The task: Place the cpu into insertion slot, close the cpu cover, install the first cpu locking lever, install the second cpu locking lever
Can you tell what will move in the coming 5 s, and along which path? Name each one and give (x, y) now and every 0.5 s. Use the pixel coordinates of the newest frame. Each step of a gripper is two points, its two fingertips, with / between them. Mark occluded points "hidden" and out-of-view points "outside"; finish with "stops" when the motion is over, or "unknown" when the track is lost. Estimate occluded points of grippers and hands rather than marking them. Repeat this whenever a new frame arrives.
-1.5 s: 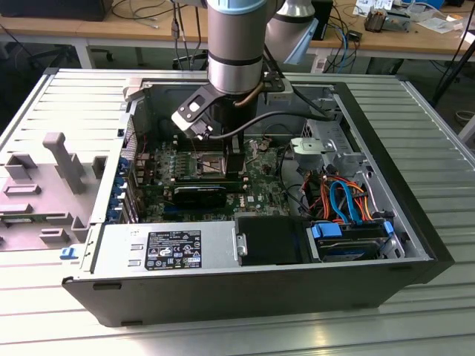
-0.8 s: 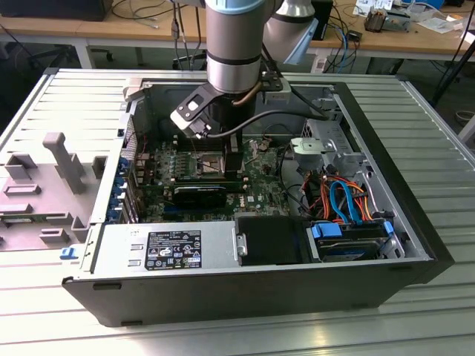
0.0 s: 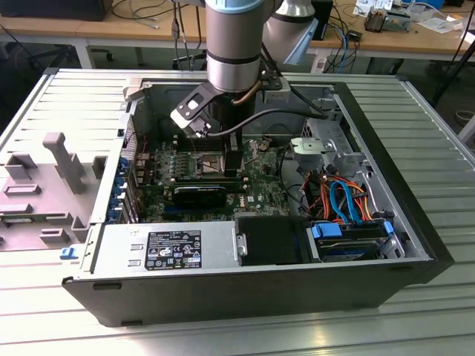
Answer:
silver square CPU: (229, 165) (229, 163) (228, 162) (227, 160) (227, 159) (226, 157) (225, 156) (224, 155) (222, 155) (220, 155) (219, 156)
gripper: (230, 175)/(228, 159) (230, 174)/(228, 158) (230, 172)/(228, 156) (228, 170)/(227, 154) (228, 168)/(226, 153) (227, 168)/(225, 152) (226, 166)/(224, 151) (224, 166)/(223, 151) (224, 165)/(222, 150) (222, 164)/(220, 150) (219, 165)/(218, 151)

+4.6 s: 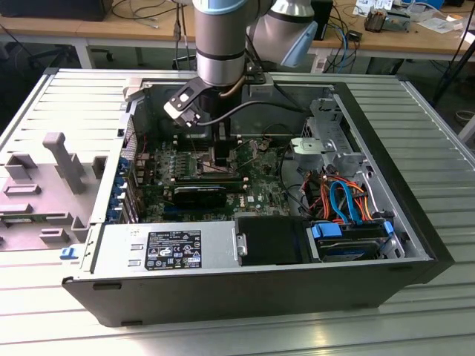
gripper: (221, 164)/(220, 150) (218, 166)/(217, 151) (216, 166)/(215, 151) (214, 167)/(213, 153) (214, 170)/(213, 156) stops

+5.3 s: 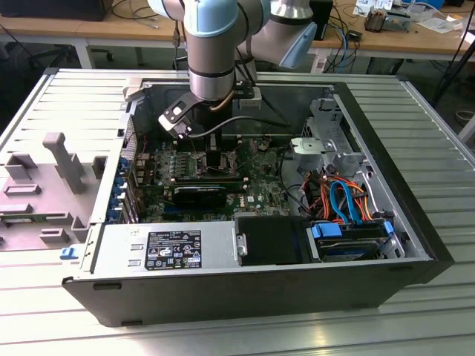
gripper: (213, 173)/(212, 159) (213, 174)/(212, 157) (213, 173)/(212, 157) (213, 172)/(212, 156) (213, 171)/(213, 155) (213, 167)/(213, 150) (213, 163)/(213, 153) (214, 161)/(214, 160) (217, 161)/(217, 161) stops

